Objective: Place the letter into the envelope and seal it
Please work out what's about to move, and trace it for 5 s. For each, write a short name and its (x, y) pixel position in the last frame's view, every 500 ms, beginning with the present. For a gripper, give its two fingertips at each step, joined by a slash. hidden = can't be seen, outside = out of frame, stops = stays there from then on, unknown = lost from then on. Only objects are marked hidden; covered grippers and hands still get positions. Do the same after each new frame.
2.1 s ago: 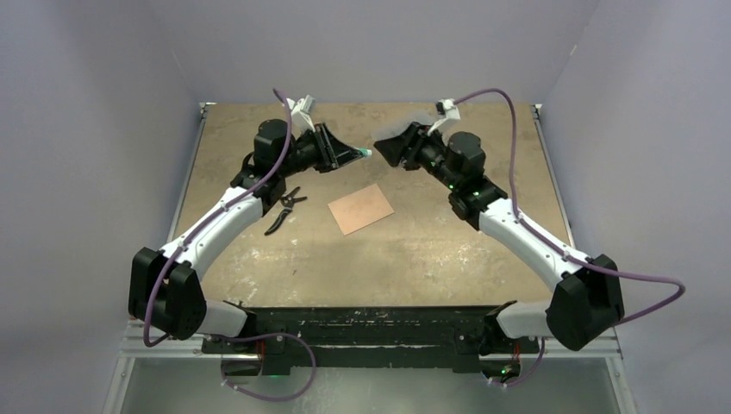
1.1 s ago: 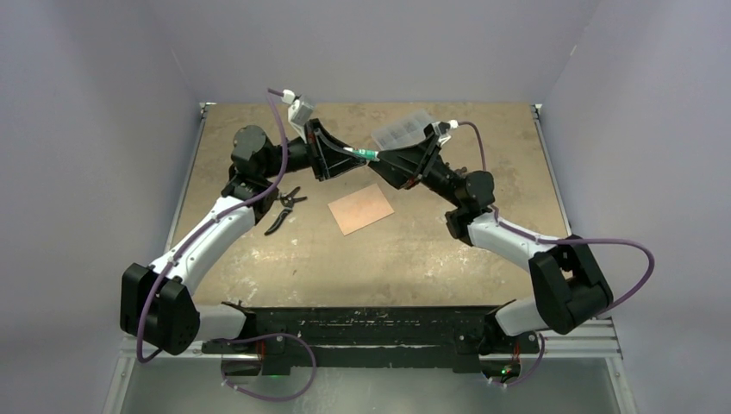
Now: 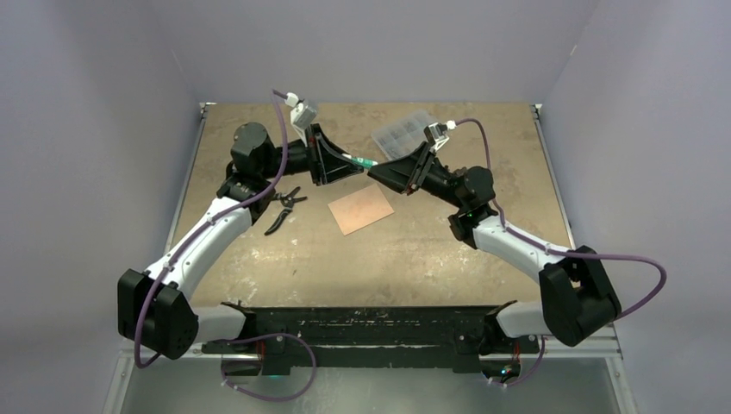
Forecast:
green and white glue stick: (362, 161) (360, 167) (364, 161) (364, 156) (365, 161) (360, 152) (355, 143) (351, 147) (348, 160) (349, 162) (354, 167)
robot's left gripper: (362, 163)/(363, 167) (361, 168)/(362, 172) (365, 163)/(366, 164) (360, 155)/(361, 152) (363, 164)/(365, 161) (361, 155)/(364, 152) (355, 149)/(360, 150) (354, 147)/(361, 152) (342, 138)/(351, 142) (353, 145)/(354, 146) (356, 145)/(358, 146)
robot's right gripper: (371, 167)/(369, 170) (372, 168)/(371, 169) (374, 163)/(374, 163) (366, 157)/(368, 154) (360, 167)/(366, 152) (356, 160)/(357, 156) (351, 152)/(352, 151) (352, 152)/(352, 151) (346, 168)/(346, 167) (345, 167)/(346, 165) (352, 180)/(355, 172)

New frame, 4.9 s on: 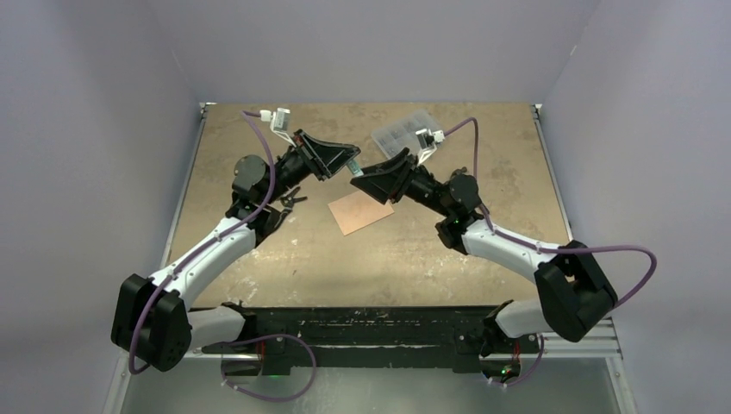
robot's left gripper: (355, 146)/(357, 147) (361, 148)/(363, 150) (361, 148)/(364, 151) (361, 160)/(362, 162) (363, 157)/(365, 160) (361, 163)/(363, 168) (364, 169)/(366, 174) (363, 165)/(367, 174) (366, 167)/(370, 177) (362, 168)/(365, 172) (340, 182)/(345, 183)
robot's right gripper: (351, 179)/(354, 172) (352, 180)/(354, 175) (353, 174)/(353, 173) (351, 175)/(350, 174) (359, 178)/(360, 170) (363, 138)/(376, 130) (352, 157)/(362, 149) (358, 153)/(360, 152) (359, 150)/(361, 149) (358, 151)/(373, 148) (406, 152)/(424, 152)

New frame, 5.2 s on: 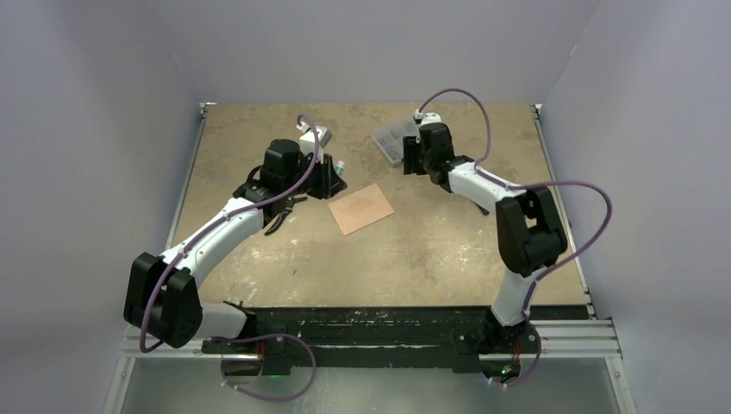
green and white glue stick: (338, 172) (340, 175) (341, 175) (343, 175) (349, 171) (353, 168) (354, 170) (354, 170) (354, 169) (351, 177) hidden
robot's left gripper: (340, 183)/(345, 184) (342, 186)/(347, 188) (344, 185)/(349, 187) (345, 186)/(350, 187) (352, 183)/(356, 185) (356, 179)/(359, 182) (358, 179)/(361, 183) (358, 180)/(361, 184) (359, 179)/(362, 183) (354, 187)/(357, 191) (351, 193)/(353, 198)
robot's right gripper: (407, 162)/(425, 161) (424, 159)/(440, 157) (423, 154)/(432, 151) (423, 154)/(428, 153) (400, 146)/(403, 146) (367, 160)/(368, 159) (365, 157)/(365, 157) (364, 153)/(365, 154) (360, 154)/(361, 154) (353, 163)/(354, 162) (348, 178)/(349, 176)

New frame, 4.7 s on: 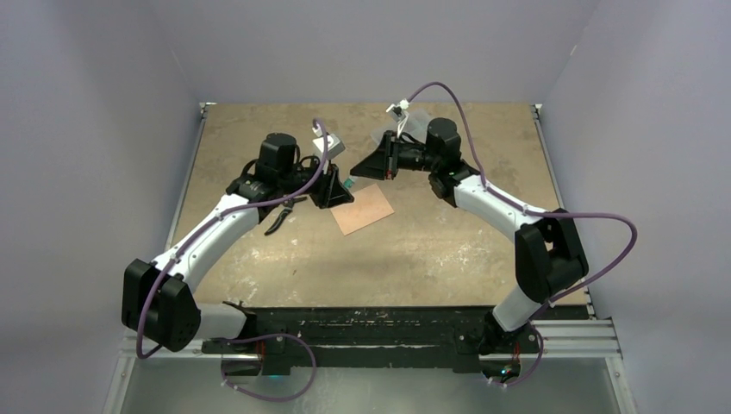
green and white glue stick: (348, 183) hidden (347, 181) (346, 187) (347, 188) (346, 186) (343, 181) (340, 174) (339, 159) (353, 153) (391, 171)
robot's left gripper: (351, 193)/(354, 197) (351, 192)/(354, 196) (351, 186)/(354, 192) (351, 193)/(354, 199) (352, 195)/(354, 201) (351, 195)/(353, 200) (345, 182)/(348, 187) (343, 175)/(346, 179) (347, 160)/(349, 165) (343, 155)/(346, 160) (394, 179)/(397, 182)
robot's right gripper: (350, 172)/(351, 171) (345, 176)/(347, 175) (344, 177)/(356, 171) (352, 178)/(359, 169) (352, 179)/(353, 178) (349, 186)/(351, 184) (344, 180)/(346, 178) (340, 175)/(343, 173) (350, 151)/(357, 148) (374, 138)/(391, 138) (418, 157)/(438, 164)

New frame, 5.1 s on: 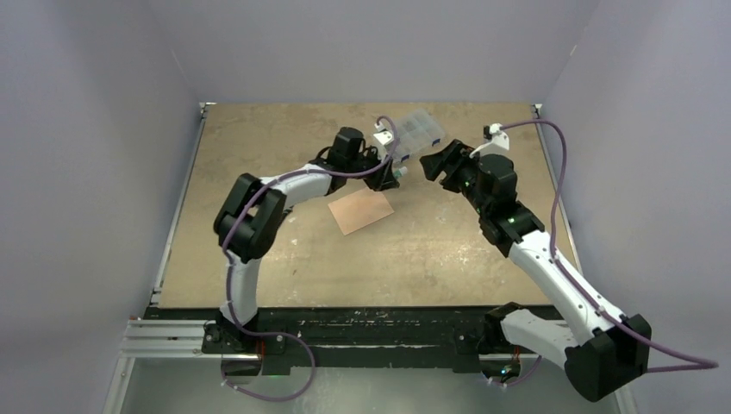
robot's left gripper: (396, 180)/(399, 184) (395, 174)/(398, 179) (392, 170)/(398, 178) (389, 166)/(400, 179) (379, 148)/(400, 166) (326, 138)/(360, 143) (300, 145)/(338, 147) (299, 149)/(336, 151) (298, 149)/(335, 151) (294, 153)/(331, 154) (258, 154)/(300, 151)
robot's right gripper: (423, 158)/(443, 165) (429, 164)/(450, 172) (428, 165)/(448, 173) (428, 165)/(448, 173) (428, 166)/(447, 173) (420, 203)/(431, 205) (408, 201)/(417, 202) (399, 187)/(407, 188) (397, 174)/(405, 176) (396, 173)/(406, 175) (419, 152)/(446, 157)

